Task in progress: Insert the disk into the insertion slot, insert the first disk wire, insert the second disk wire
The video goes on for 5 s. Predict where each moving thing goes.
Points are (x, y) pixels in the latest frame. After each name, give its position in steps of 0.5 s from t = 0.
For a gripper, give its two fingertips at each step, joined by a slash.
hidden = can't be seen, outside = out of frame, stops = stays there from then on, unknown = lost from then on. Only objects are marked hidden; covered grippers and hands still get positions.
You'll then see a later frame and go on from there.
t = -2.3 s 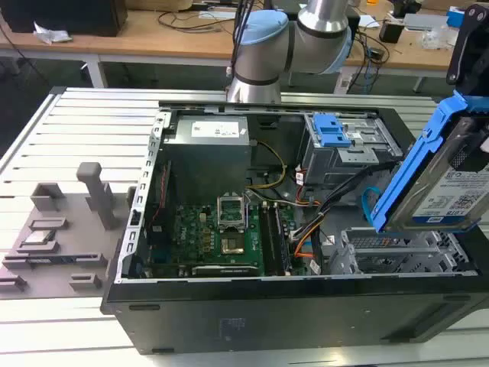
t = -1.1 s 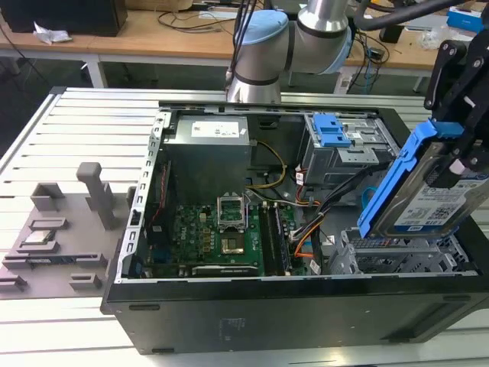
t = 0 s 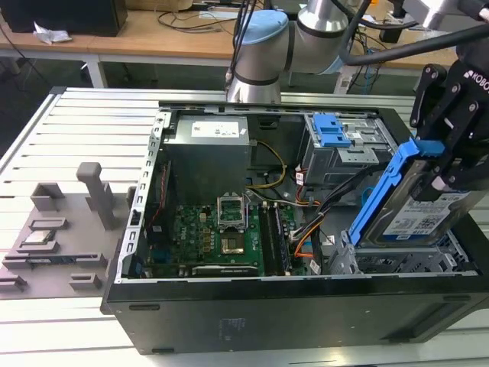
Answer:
hard disk in blue caddy: (422, 198) (419, 203) (416, 208) (413, 212) (410, 217) (408, 220) (406, 222) (386, 250) (377, 263) stops
black two-finger gripper: (422, 196)/(418, 188) (418, 201)/(415, 193) (415, 206)/(411, 198) (411, 211)/(408, 202) (408, 216)/(405, 207) (406, 218)/(403, 210) (404, 220)/(401, 212) (404, 222)/(391, 205) (403, 218)/(390, 203) (402, 212)/(397, 203) (410, 212)/(405, 203)

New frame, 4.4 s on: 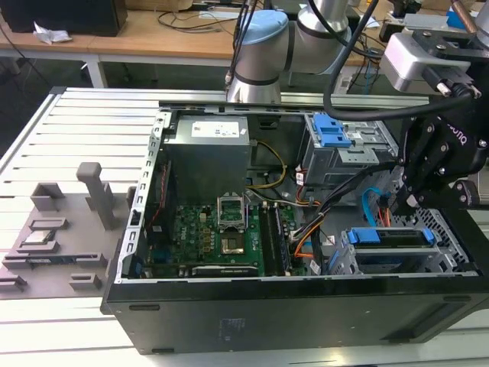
black two-finger gripper: (400, 212)/(395, 203) (408, 212)/(403, 203) (413, 210)/(407, 201) (411, 205)/(405, 194) (409, 200)/(403, 187) (407, 195)/(400, 180) (407, 200)/(397, 183) (404, 203)/(394, 189) (402, 205)/(394, 191) (401, 204)/(395, 194) (400, 205)/(397, 199)

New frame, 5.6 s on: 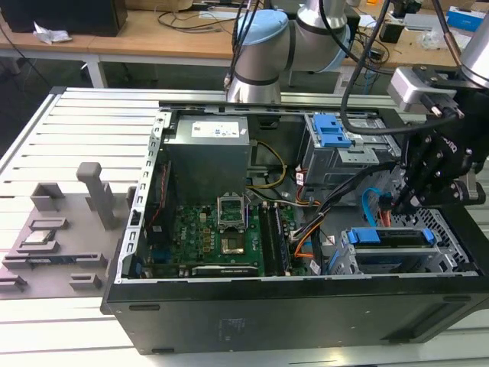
multicoloured disk power cable: (387, 216) (389, 217) (392, 218) (393, 219) stops
black two-finger gripper: (403, 212)/(400, 206) (406, 218)/(403, 212) (409, 225)/(406, 219) (411, 229)/(408, 223) (411, 231)/(408, 225) (410, 233)/(407, 226) (410, 234)/(407, 228) (410, 236)/(406, 226) (413, 233)/(407, 221) (419, 223)/(413, 211) (423, 217)/(416, 204)

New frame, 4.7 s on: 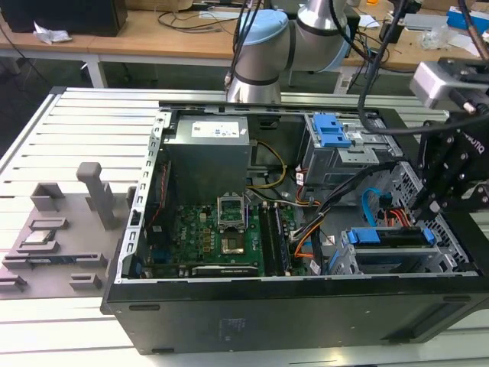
black two-finger gripper: (421, 219)/(415, 206) (424, 216)/(417, 203) (426, 213)/(419, 200) (429, 211)/(421, 196) (407, 205)/(400, 191) (392, 205)/(385, 190) (385, 206)/(378, 192) (384, 206)/(378, 193) (385, 210)/(380, 198) (386, 214)/(382, 205) (387, 218)/(384, 211)

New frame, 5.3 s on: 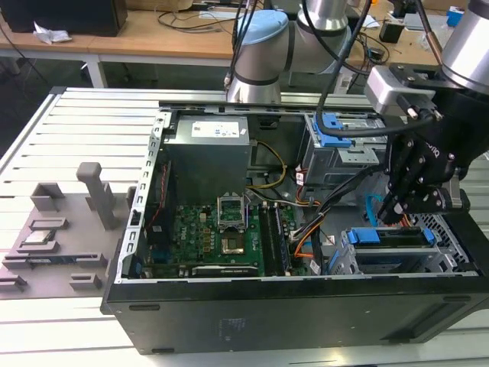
black two-finger gripper: (388, 221)/(385, 215) (390, 224)/(386, 218) (391, 227)/(388, 220) (392, 229)/(389, 223) stops

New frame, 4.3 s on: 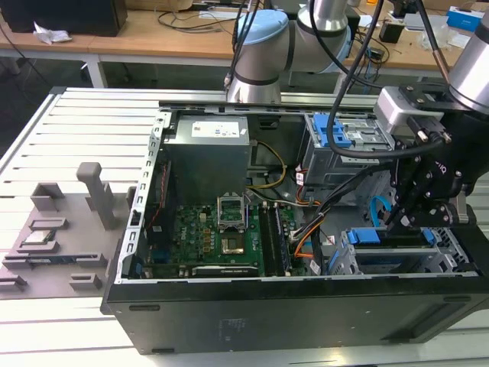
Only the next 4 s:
black two-finger gripper: (393, 232)/(390, 226) (394, 231)/(391, 225) (394, 231)/(391, 225) (393, 232)/(390, 226) (393, 233)/(390, 227) (393, 234)/(390, 227) (397, 232)/(392, 221) (406, 215)/(400, 203) (413, 199)/(408, 187)

